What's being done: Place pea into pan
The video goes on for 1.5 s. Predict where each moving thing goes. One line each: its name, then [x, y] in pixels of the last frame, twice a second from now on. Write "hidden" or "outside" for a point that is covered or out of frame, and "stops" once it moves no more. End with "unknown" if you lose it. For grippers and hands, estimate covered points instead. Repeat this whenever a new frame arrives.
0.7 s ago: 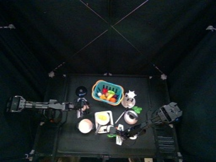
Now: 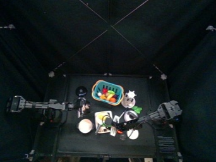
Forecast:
green pea pod: [107, 124] [105, 115] stops
robot's right gripper: [108, 124] [106, 115] stops

